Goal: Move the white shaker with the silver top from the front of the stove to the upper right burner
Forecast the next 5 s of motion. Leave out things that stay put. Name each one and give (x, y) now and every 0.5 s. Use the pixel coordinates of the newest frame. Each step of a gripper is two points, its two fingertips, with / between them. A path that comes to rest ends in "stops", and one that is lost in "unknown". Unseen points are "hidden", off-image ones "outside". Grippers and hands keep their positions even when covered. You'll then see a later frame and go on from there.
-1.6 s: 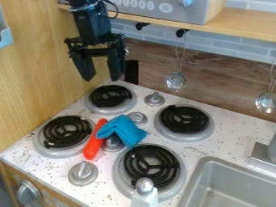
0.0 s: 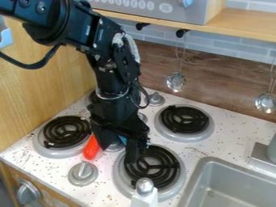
white shaker with silver top: (144, 199) (144, 199) (144, 199) (144, 199) (144, 199) (146, 200) (148, 201) (155, 195) (183, 161) (188, 134) (180, 136)
black robot gripper: (105, 150)/(131, 164) (105, 150)/(131, 164) (100, 163)/(125, 180) (113, 165)/(140, 182) (124, 184)/(151, 204) (130, 189)/(154, 205) (135, 195)/(157, 205) (143, 189)/(163, 199) (173, 148)/(191, 161) (178, 125)/(195, 134) (169, 127)/(186, 136)

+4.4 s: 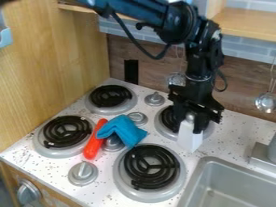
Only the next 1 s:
white shaker with silver top: (190, 134) (182, 136) (185, 141)
black robot gripper: (179, 125)/(197, 134) (171, 126)/(188, 136) (172, 134)/(189, 143)

